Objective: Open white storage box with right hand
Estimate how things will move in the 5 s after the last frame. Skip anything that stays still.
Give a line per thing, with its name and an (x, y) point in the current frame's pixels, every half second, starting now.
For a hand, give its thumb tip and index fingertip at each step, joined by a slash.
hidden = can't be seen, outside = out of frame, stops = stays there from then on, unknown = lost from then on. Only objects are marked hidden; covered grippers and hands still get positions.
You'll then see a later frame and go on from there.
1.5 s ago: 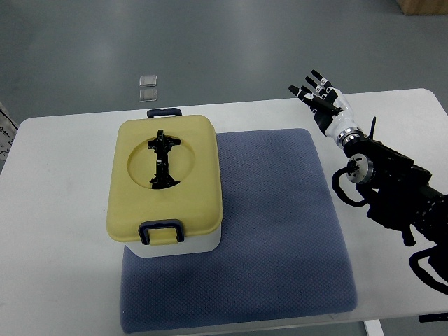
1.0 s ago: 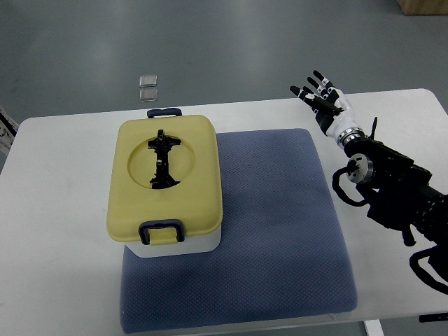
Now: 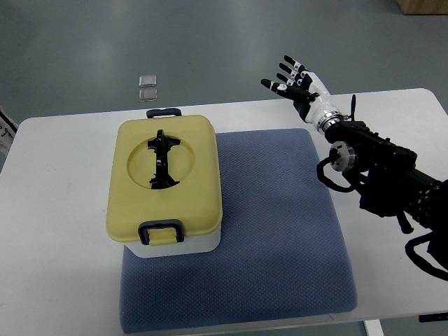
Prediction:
yellow lid with black handle: (165, 176) (165, 176) (165, 176) (165, 176) (165, 176) (165, 176) (165, 176) (167, 177) (171, 180) (162, 153) (224, 99)
white and black robot hand: (262, 82)/(285, 57) (246, 62)/(249, 9) (221, 76)/(172, 18) (189, 139)/(120, 116) (189, 159)/(123, 153) (188, 164)/(141, 165) (183, 162)/(145, 165) (178, 162)/(158, 166) (176, 155)/(157, 160) (169, 121)/(147, 123) (237, 64)/(216, 63)

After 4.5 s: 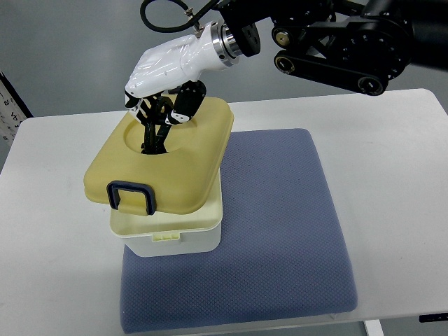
yellow lid with black handle: (161, 153) (224, 99) (276, 121) (286, 144) (279, 172) (277, 185) (274, 192) stops
white and black robot hand: (169, 121)/(146, 124) (236, 64)/(215, 62) (291, 92)/(274, 90) (304, 117)/(286, 115) (290, 148)/(273, 146) (278, 167)/(255, 164) (284, 176)/(235, 154) (292, 178)/(243, 149) (327, 151)/(284, 112) (309, 84)/(320, 31) (302, 106)/(321, 78)

